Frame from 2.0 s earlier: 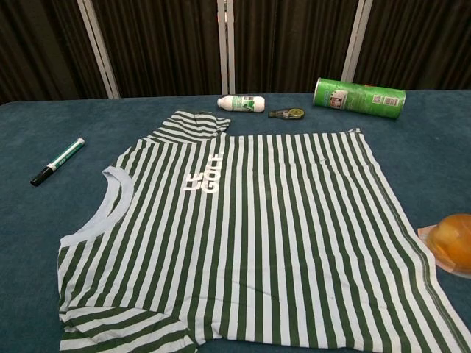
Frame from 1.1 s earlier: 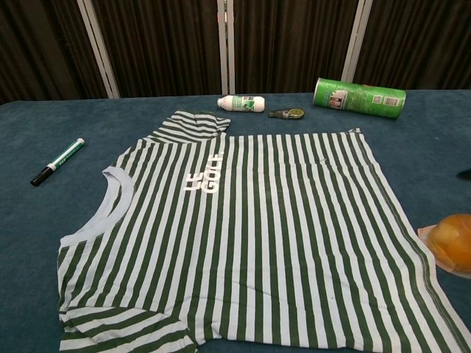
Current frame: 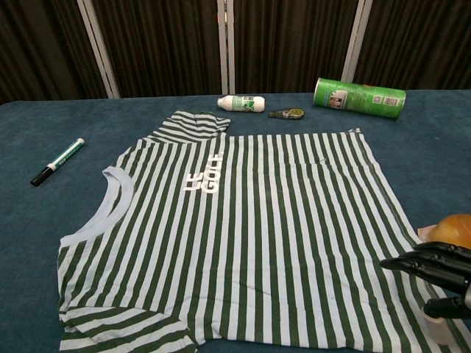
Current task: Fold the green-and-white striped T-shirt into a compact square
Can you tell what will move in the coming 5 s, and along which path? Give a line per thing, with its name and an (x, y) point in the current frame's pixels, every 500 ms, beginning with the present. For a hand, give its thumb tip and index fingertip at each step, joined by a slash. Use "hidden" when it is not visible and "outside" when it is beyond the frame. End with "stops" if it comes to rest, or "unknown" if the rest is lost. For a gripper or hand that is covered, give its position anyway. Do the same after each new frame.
left robot hand: outside outside outside outside outside (0, 342)/(14, 309) (23, 346)/(43, 325) (48, 350)/(69, 333) (66, 352)/(86, 335) (74, 348)/(89, 338) (74, 339)/(86, 334)
right robot hand: (470, 352)/(444, 343) (467, 352)/(439, 343) (451, 344)/(431, 329) (450, 336)/(443, 331) (442, 324)/(434, 321) (440, 322)/(433, 318) (440, 321)/(432, 317) (439, 320)/(432, 316) (439, 318)/(432, 314) (437, 316)/(430, 312) (433, 313)/(427, 310)

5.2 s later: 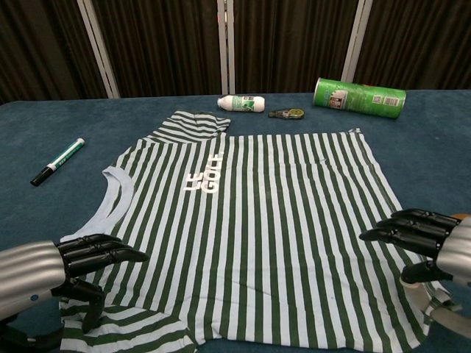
green-and-white striped T-shirt: (248, 241) (244, 243) (239, 258) (233, 271) (229, 280) (227, 283) (226, 272) (221, 250) (219, 232) (220, 222) (222, 213)
left robot hand: (74, 335)/(85, 330) (44, 349)/(57, 346) (15, 352)/(28, 352) (1, 352)/(7, 352) (0, 352)/(0, 352) (0, 352)/(0, 352) (0, 352)/(0, 345) (32, 246)/(47, 236) (74, 186)/(91, 173) (93, 169)/(108, 156) (105, 159)/(119, 147)
right robot hand: (432, 313)/(425, 309) (434, 332)/(426, 328) (448, 351)/(439, 349) (461, 352)/(453, 352) (470, 352)/(465, 352) (470, 352)/(465, 352) (467, 352)/(458, 352) (422, 245)/(413, 243) (377, 184)/(372, 182) (358, 168)/(355, 167) (345, 160)/(343, 158)

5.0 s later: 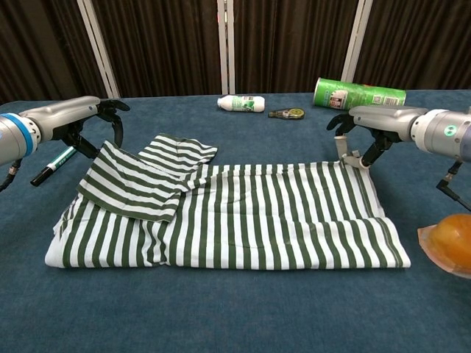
left robot hand: (105, 159)/(119, 147) (114, 164)/(126, 153) (119, 159)/(130, 150) (118, 159)/(129, 150) (121, 159)/(130, 126) (123, 156)/(133, 99) (118, 142)/(136, 80) (106, 184)/(119, 159) (114, 206)/(122, 190) (123, 207)/(129, 192) (128, 201)/(133, 188)
right robot hand: (345, 160)/(343, 158) (341, 167)/(329, 149) (342, 159)/(315, 108) (405, 154)/(368, 76) outside outside outside outside outside outside outside

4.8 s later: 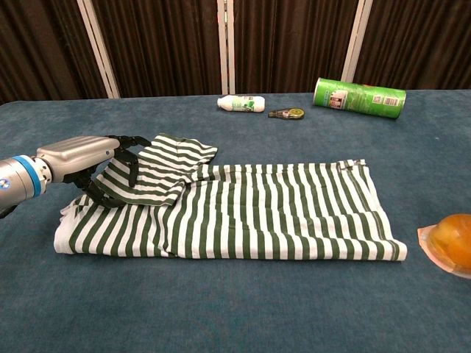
left robot hand: (126, 203)/(132, 187) (131, 198)/(135, 190) (135, 193)/(138, 189) (138, 189)/(141, 185) (140, 165)/(144, 160) (152, 141)/(155, 134) (159, 134)/(161, 128) (158, 130)/(161, 123) (163, 131)/(168, 111) (168, 134)/(177, 100) (165, 136)/(175, 117)

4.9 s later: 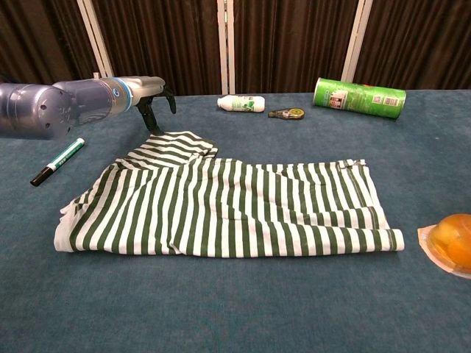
left robot hand: (164, 134)/(174, 113) (168, 146)/(177, 132) (175, 155)/(185, 132) (176, 156)/(184, 134) (178, 153)/(185, 134) (178, 150)/(183, 132) (177, 147)/(184, 129) (175, 149)/(184, 129) (164, 160)/(173, 139) (149, 175)/(166, 146) (128, 176)/(155, 126)

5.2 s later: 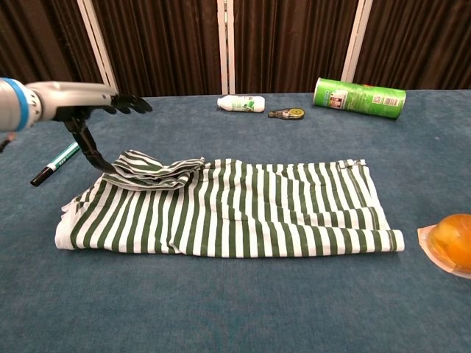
left robot hand: (115, 171)/(143, 113) (80, 161)/(124, 99) (75, 173)/(129, 124) (91, 193)/(143, 155) (90, 195)/(132, 168) (87, 197)/(129, 171) (87, 199)/(130, 175) (99, 193)/(132, 176) (107, 189)/(128, 179) (110, 185)/(127, 180) (105, 180)/(121, 175)

